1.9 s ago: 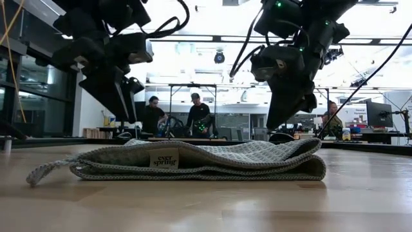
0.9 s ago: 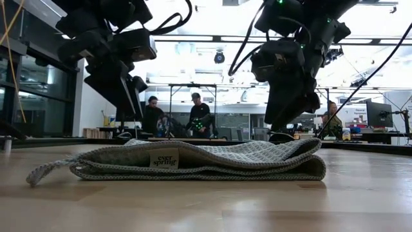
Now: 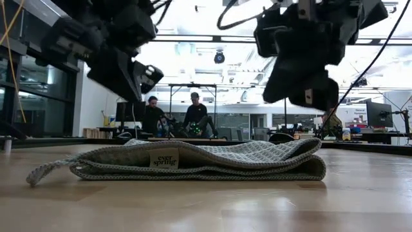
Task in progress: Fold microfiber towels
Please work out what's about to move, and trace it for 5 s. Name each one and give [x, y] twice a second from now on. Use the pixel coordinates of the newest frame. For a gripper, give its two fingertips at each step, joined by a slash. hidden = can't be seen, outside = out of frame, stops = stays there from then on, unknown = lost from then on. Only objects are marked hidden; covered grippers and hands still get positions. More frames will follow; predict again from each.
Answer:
grey waffle-weave towel: [200, 159] [200, 159] [200, 159] [198, 158] [201, 156] [209, 155] [218, 154] [223, 155] [229, 155] [234, 155] [234, 155]
robot's left gripper: [138, 90]/[138, 90] [142, 124]/[142, 123] [142, 142]/[142, 142] [135, 145]/[135, 145] [129, 150]/[129, 150] [117, 146]/[117, 146] [156, 157]/[156, 157] [179, 151]/[179, 151] [195, 142]/[195, 142] [213, 133]/[213, 133] [214, 130]/[214, 130]
robot's right gripper: [267, 100]/[268, 100] [260, 120]/[260, 120] [279, 149]/[280, 149] [274, 166]/[274, 166] [263, 169]/[263, 169] [262, 172]/[262, 172] [254, 166]/[254, 167] [269, 157]/[269, 157] [257, 152]/[257, 152] [251, 149]/[251, 149] [253, 149]/[253, 149]

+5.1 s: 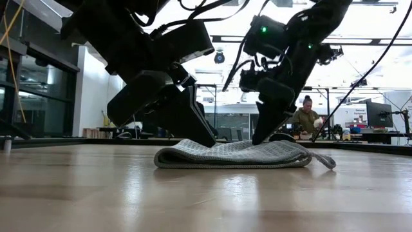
robot's left gripper: [214, 130]/[214, 130] [202, 130]/[202, 130] [193, 132]/[193, 132] [190, 139]/[190, 139] [189, 139]/[189, 139] [180, 108]/[180, 108] [152, 100]/[146, 101] [153, 98]/[143, 100] [149, 125]/[135, 131] [150, 123]/[136, 128] [176, 109]/[172, 112]
robot's right gripper: [255, 145]/[255, 145] [253, 124]/[253, 124] [260, 121]/[260, 122] [272, 118]/[272, 118] [272, 116]/[272, 116] [275, 113]/[275, 113] [285, 109]/[285, 109] [285, 105]/[285, 105] [292, 130]/[292, 130] [268, 115]/[268, 115] [259, 130]/[259, 130]

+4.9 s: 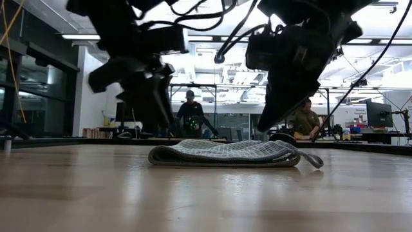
robot's left gripper: [173, 112]/[168, 115] [177, 108]/[174, 108] [176, 103]/[174, 100] [174, 102]/[172, 97] [172, 108]/[169, 99] [172, 118]/[169, 109] [172, 120]/[169, 111] [171, 120]/[169, 111] [174, 121]/[171, 113] [175, 122]/[172, 115] [186, 119]/[182, 113]
robot's right gripper: [259, 129]/[259, 129] [249, 129]/[249, 129] [250, 113]/[250, 113] [258, 120]/[263, 126] [258, 119]/[267, 129] [256, 136]/[264, 147] [253, 138]/[262, 149] [244, 141]/[253, 155] [250, 148]/[258, 158] [260, 152]/[261, 153] [260, 152]/[260, 152]

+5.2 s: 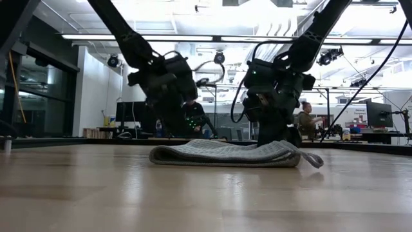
grey waffle-weave towel: [227, 154] [225, 154] [225, 155] [225, 154] [225, 154] [223, 154] [220, 155] [220, 155] [219, 155] [213, 153] [212, 153]
robot's left gripper: [190, 128]/[189, 121] [195, 129]/[195, 120] [189, 139]/[191, 130] [190, 138]/[192, 119] [189, 143]/[195, 126] [189, 144]/[196, 128] [191, 148]/[195, 139] [192, 144]/[192, 144] [187, 143]/[187, 143] [181, 143]/[181, 143] [179, 134]/[179, 134]
robot's right gripper: [259, 151]/[260, 152] [258, 151]/[258, 152] [258, 151]/[258, 151] [258, 150]/[258, 151] [257, 150]/[257, 150] [256, 149]/[257, 150] [255, 148]/[256, 149] [255, 149]/[255, 149] [255, 152]/[255, 152] [252, 138]/[252, 138] [258, 141]/[258, 142]

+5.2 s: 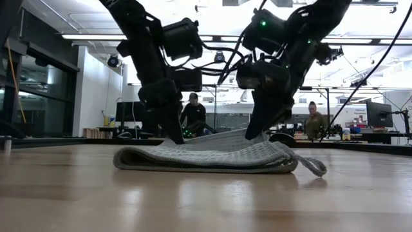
grey waffle-weave towel: [211, 153] [209, 151] [207, 146] [207, 142] [208, 139] [210, 140] [212, 146] [210, 148] stops
robot's left gripper: [176, 137]/[176, 137] [175, 125]/[175, 125] [169, 113]/[169, 113] [159, 105]/[159, 105] [157, 100]/[157, 100] [154, 93]/[154, 93] [160, 118]/[160, 118] [150, 110]/[150, 110] [147, 105]/[147, 105] [143, 108]/[143, 108] [148, 90]/[148, 90]
robot's right gripper: [256, 142]/[256, 142] [258, 141]/[258, 141] [258, 130]/[258, 130] [261, 115]/[261, 115] [267, 110]/[267, 110] [272, 114]/[272, 114] [281, 128]/[280, 128] [273, 139]/[273, 139] [275, 134]/[275, 134] [280, 124]/[279, 124] [278, 122]/[278, 122]

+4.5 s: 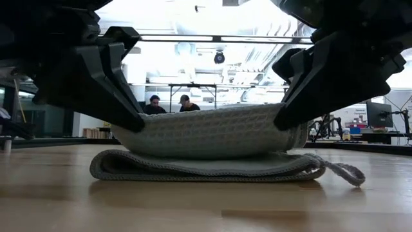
grey waffle-weave towel: [210, 146] [209, 145] [207, 143] [207, 142] [208, 143] [207, 158] [208, 167] [212, 166] [216, 165] [216, 165] [218, 175]
robot's left gripper: [143, 108]/[143, 108] [148, 90]/[148, 90] [141, 88]/[141, 88] [140, 81]/[137, 81] [150, 73]/[144, 72] [155, 49]/[147, 46] [191, 22]/outside outside [212, 15]/outside [179, 82]/[150, 75] [180, 127]/[146, 130]
robot's right gripper: [280, 124]/[279, 124] [278, 122]/[278, 122] [288, 127]/[288, 127] [297, 131]/[295, 130] [309, 136]/[304, 136] [319, 139]/[304, 139] [337, 144]/[310, 145] [377, 167]/[342, 166] [354, 93]/[322, 107] [317, 46]/[294, 66] [315, 39]/[291, 61]

